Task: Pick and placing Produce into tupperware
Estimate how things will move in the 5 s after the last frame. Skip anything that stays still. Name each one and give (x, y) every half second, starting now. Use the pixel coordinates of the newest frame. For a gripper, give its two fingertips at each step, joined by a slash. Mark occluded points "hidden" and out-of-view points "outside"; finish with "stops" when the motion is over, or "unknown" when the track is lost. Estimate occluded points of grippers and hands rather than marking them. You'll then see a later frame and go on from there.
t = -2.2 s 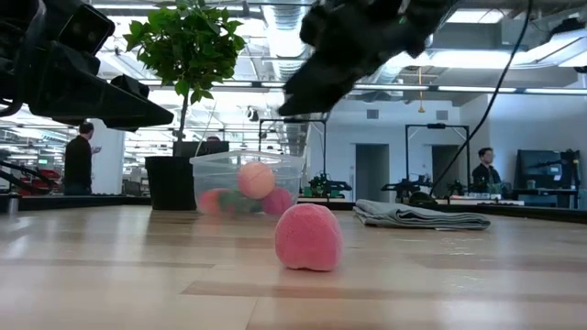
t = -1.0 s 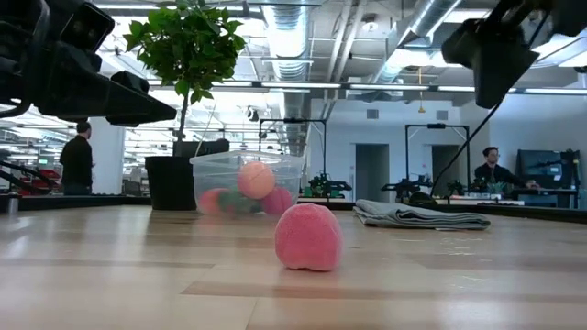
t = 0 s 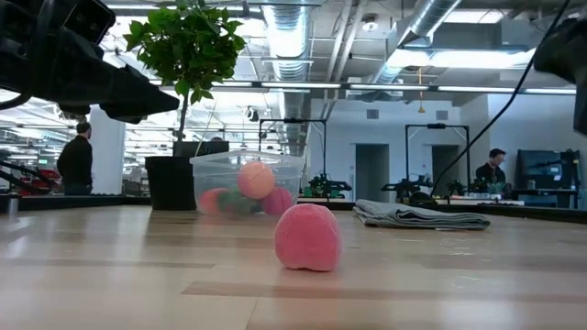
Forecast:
purple striped plush onion: hidden hidden hidden (585, 225) (585, 224) (585, 224) (585, 223) (579, 205) (533, 127) (477, 91) (420, 55)
robot's right gripper: outside/(583, 129) outside/(585, 164) outside outside/(572, 228) outside/(566, 260) outside/(577, 264) outside/(577, 264) outside/(555, 233) (537, 137)/(465, 157) (429, 114)/(392, 127) (395, 92)/(368, 106)

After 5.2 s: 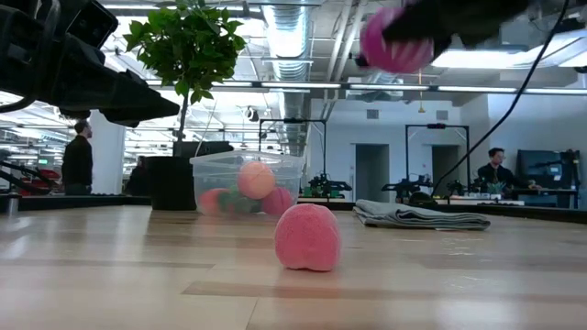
purple striped plush onion: (397, 41) (385, 7) (354, 5) (334, 16) (310, 59) (275, 101) (252, 125) (245, 133) stops
robot's left gripper: (179, 108)/(161, 99) (179, 108)/(161, 99) (179, 108)/(161, 98) (179, 109)/(161, 100) (179, 109)/(161, 101) (178, 116)/(160, 110) stops
robot's right gripper: (389, 41)/(362, 65) outside/(354, 8) outside/(328, 8) (317, 7)/(313, 24) (294, 54)/(296, 65) (262, 102)/(266, 111) (234, 134)/(239, 140) (234, 135)/(239, 142) (228, 130)/(234, 137) (226, 129)/(232, 137) (228, 135)/(233, 143)

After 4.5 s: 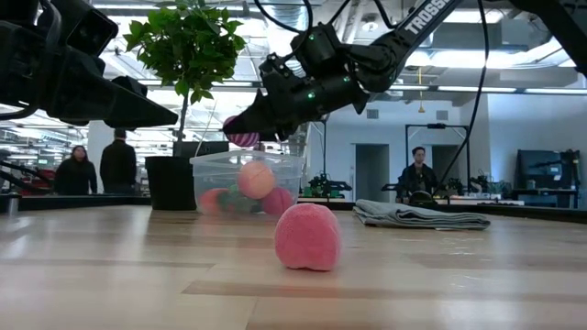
purple striped plush onion: (241, 131) (241, 134) (242, 136) (242, 138) (241, 143) (225, 168) (218, 178) stops
robot's left gripper: (177, 118)/(160, 113) (177, 118)/(160, 112) (177, 118)/(160, 112) (177, 118)/(160, 112) (177, 118)/(159, 112) (177, 119)/(160, 112) (177, 119)/(160, 112) (174, 101)/(147, 87) (191, 119)/(157, 110) (244, 128)/(202, 124) (252, 119)/(213, 110)
robot's right gripper: (226, 129)/(232, 137) (228, 135)/(233, 143) (228, 135)/(233, 143) (228, 137)/(233, 144) (230, 137)/(235, 146) (228, 135)/(236, 147) (231, 134)/(236, 145) (280, 100)/(269, 123) (393, 35)/(350, 90) outside/(407, 66) outside

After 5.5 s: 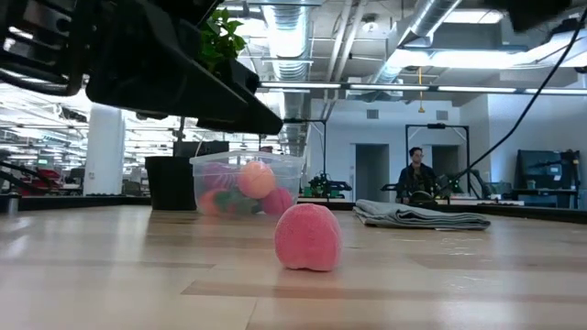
pink plush peach: (308, 237) (308, 237) (308, 237) (309, 237) (311, 237) (313, 237) (320, 237) (328, 236) (331, 235) (333, 234) (339, 215)
robot's left gripper: (282, 125)/(248, 113) (310, 193)/(275, 191) (330, 222)/(295, 230) (339, 249)/(302, 259) (344, 250)/(313, 259) (340, 251)/(316, 258) (354, 238)/(334, 243) (354, 237)/(334, 241) (357, 234)/(338, 238) (356, 235)/(343, 238) (362, 217)/(350, 220)
robot's right gripper: outside outside/(461, 35) outside/(467, 32) stops

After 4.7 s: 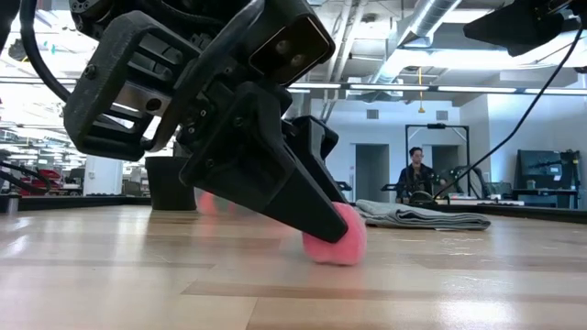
pink plush peach: (334, 234) (339, 194) (327, 131) (302, 120) (278, 119) (261, 132) (247, 154) (248, 160) (251, 160) hidden hidden
robot's left gripper: (358, 233)/(344, 236) (363, 205)/(352, 206) (345, 127)/(335, 125) (321, 119)/(314, 119) (289, 125)/(285, 125) (267, 133)/(264, 134) (256, 150)/(255, 151) (254, 157)/(254, 157) (257, 155)/(256, 156) (260, 154)/(259, 152) (256, 120)/(251, 116)
robot's right gripper: outside/(467, 32) outside/(467, 32) outside/(468, 37) outside/(468, 37) outside/(468, 40) (532, 2)/(469, 43) (532, 4)/(469, 45) (532, 4)/(469, 45) (532, 4)/(469, 45) (530, 4)/(468, 45) (503, 35)/(454, 49)

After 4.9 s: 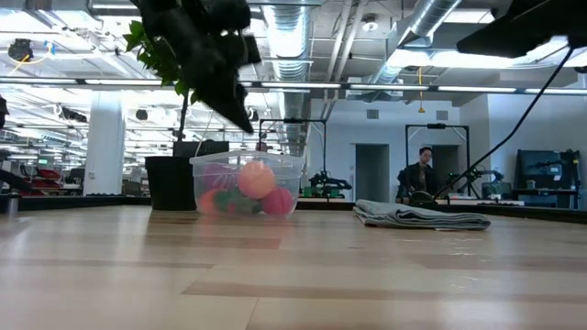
robot's left gripper: (253, 137)/(249, 135) (227, 81)/(221, 76) outside outside (162, 15)/(152, 6) (158, 38)/(149, 30) (156, 36)/(147, 29) (155, 37)/(144, 30) (147, 12)/(136, 7) (156, 42)/(145, 38) (160, 83)/(153, 76)
robot's right gripper: (514, 31)/(460, 49) (475, 20)/(441, 38) outside/(444, 18) (470, 7)/(446, 28) (461, 44)/(443, 59) (479, 40)/(455, 58) (480, 49)/(453, 68) (477, 61)/(449, 79) (476, 62)/(449, 78) (477, 74)/(449, 88) (476, 74)/(449, 91)

